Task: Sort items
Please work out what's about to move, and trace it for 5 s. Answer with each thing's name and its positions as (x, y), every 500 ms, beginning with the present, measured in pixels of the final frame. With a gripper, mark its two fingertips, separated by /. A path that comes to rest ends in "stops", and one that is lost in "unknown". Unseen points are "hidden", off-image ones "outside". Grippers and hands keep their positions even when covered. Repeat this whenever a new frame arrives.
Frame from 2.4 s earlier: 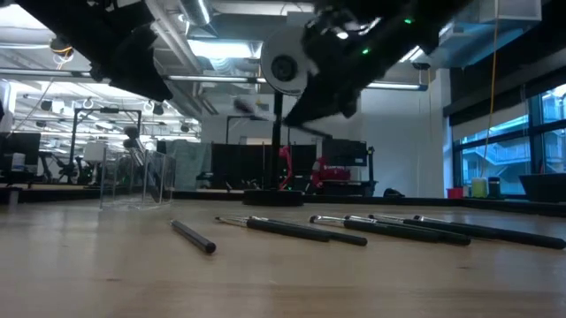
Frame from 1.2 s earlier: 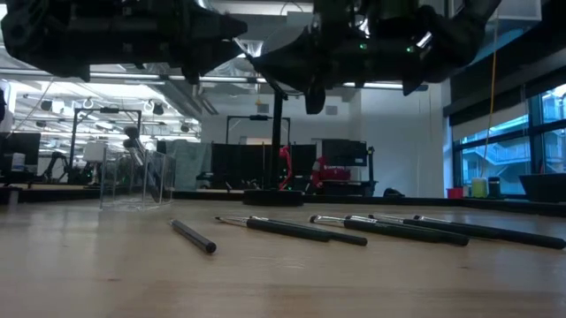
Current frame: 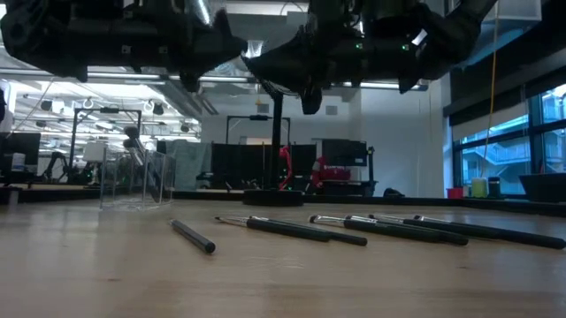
fan makeup brush: (256, 65) (191, 96) (149, 129) (150, 139) (151, 145) (154, 148) (159, 153) (164, 156) stops
robot's left gripper: (246, 51)/(246, 49) (193, 88)/(194, 87) (153, 122)/(155, 120) (155, 132)/(158, 130) (155, 129)/(163, 123) (130, 129)/(142, 128) (140, 106)/(151, 103) (159, 72)/(165, 64) (170, 79)/(177, 72) (158, 84)/(165, 79) (145, 86)/(152, 79)
robot's right gripper: (249, 60)/(250, 66) (262, 119)/(270, 128) (262, 118)/(269, 129) (252, 103)/(259, 115) (250, 130)/(262, 138) (230, 130)/(238, 135) (242, 140)/(247, 142) (254, 148)/(259, 150) (377, 191)/(380, 190) (415, 200)/(417, 197) (468, 190)/(467, 184)

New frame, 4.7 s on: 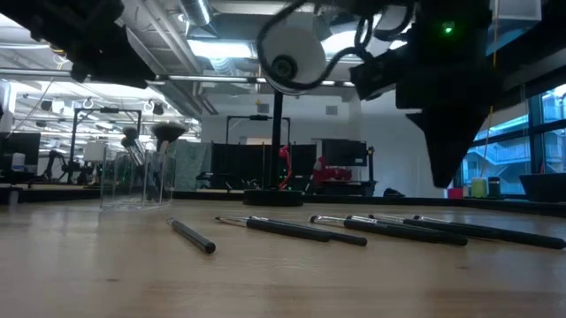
black makeup brush with small tip: (492, 232) (492, 232) (492, 232) (492, 232) (492, 232) (498, 232) (503, 230) (378, 201) (230, 98) (126, 95) (130, 131)
black makeup brush with silver ferrule: (435, 226) (435, 226) (435, 226) (435, 226) (435, 226) (435, 226) (435, 226) (422, 225) stops
robot's right gripper: (441, 190)/(441, 186) (506, 196)/(505, 191) (490, 212)/(496, 214) (447, 158)/(453, 161) (457, 200)/(465, 200) (448, 233)/(457, 232) (466, 235)/(467, 235) (346, 194)/(348, 194) (213, 78)/(215, 80) (115, 65)/(118, 67) (123, 104)/(126, 105)

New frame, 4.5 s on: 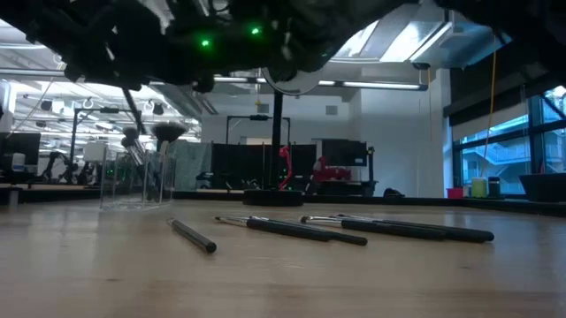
black makeup brush with small tip: (126, 95) (130, 131) (134, 166) (127, 170) stops
black makeup brush with silver ferrule: (417, 226) (417, 226) (417, 226) (417, 226) (417, 226) (417, 226) (417, 226) (417, 226) (421, 227) (425, 226) (380, 204)
robot's right gripper: (115, 65)/(118, 67) (123, 104)/(126, 105) (128, 133)/(133, 134) (149, 118)/(165, 121) (268, 120)/(279, 111) (350, 159)/(355, 152) (391, 219)/(397, 219) (368, 198)/(374, 200) (375, 217)/(381, 217) (390, 237)/(393, 236) (388, 233)/(389, 233)

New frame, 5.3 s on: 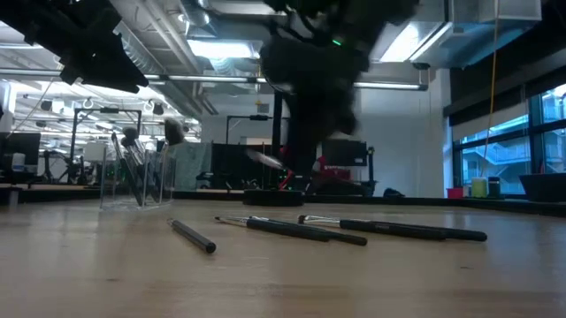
black makeup brush with silver ferrule: (310, 173) (178, 103) (154, 101) (134, 129) (129, 143) (125, 156) (121, 167) stops
black makeup brush with rounded tip: (374, 227) (374, 227) (374, 227) (374, 227) (374, 227) (374, 227) (375, 227) (378, 228) (382, 228) (299, 180) (216, 131)
black makeup brush with blunt tip: (410, 228) (410, 228) (410, 228) (410, 228) (410, 228) (410, 228) (412, 228) (421, 228) (430, 228) (441, 225) (452, 222)
robot's left gripper: (139, 90)/(147, 84) (144, 68)/(153, 62) (144, 37)/(154, 33) (139, 26)/(149, 21) (140, 26)/(150, 21) stops
robot's right gripper: (286, 169)/(287, 170) (169, 87)/(171, 88) (149, 79)/(151, 80) (126, 102)/(128, 103) (125, 120)/(134, 127) (137, 113)/(147, 120) (242, 178)/(251, 178) (320, 202)/(326, 199) (353, 240)/(356, 236) (335, 236)/(336, 235) (187, 136)/(189, 137)

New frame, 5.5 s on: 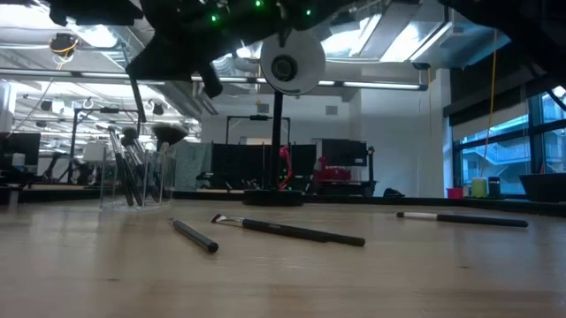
black makeup brush with rounded tip: (134, 83) (132, 119) (131, 155) (130, 166) stops
black makeup brush with blunt tip: (463, 219) (462, 219) (462, 219) (463, 219) (463, 219) (460, 219) (453, 218) (440, 219) (404, 221) (389, 226) (414, 235)
robot's right gripper: (128, 70)/(131, 72) (129, 111)/(132, 114) (130, 119)/(136, 124) (136, 97)/(146, 107) (374, 136)/(375, 133) (409, 188)/(411, 187) (426, 225)/(428, 224) (415, 224)/(415, 224) (367, 216)/(368, 217) (286, 150)/(286, 150) (282, 137)/(283, 137)

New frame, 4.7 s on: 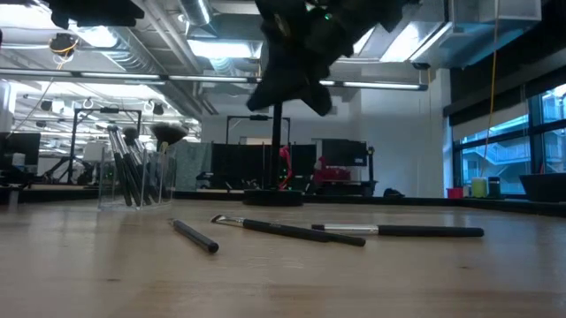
black makeup brush with blunt tip: (399, 230) (425, 239) (435, 246) (469, 245) (511, 240) (553, 235) hidden hidden hidden hidden hidden
robot's left gripper: (136, 22)/(144, 16) (136, 23)/(144, 17) (136, 23)/(144, 16) (137, 23)/(144, 16) (137, 23)/(144, 16) (138, 23)/(145, 16) (135, 25)/(145, 21) (139, 33)/(150, 30) (145, 37)/(155, 33) (147, 37)/(156, 33) (138, 33)/(146, 29)
robot's right gripper: (249, 109)/(249, 109) (311, 138)/(312, 142) (369, 197)/(374, 204) (379, 223)/(382, 225) (395, 178)/(396, 181) (560, 169)/(551, 157) outside outside outside (344, 152)/(346, 155) (168, 81)/(170, 82)

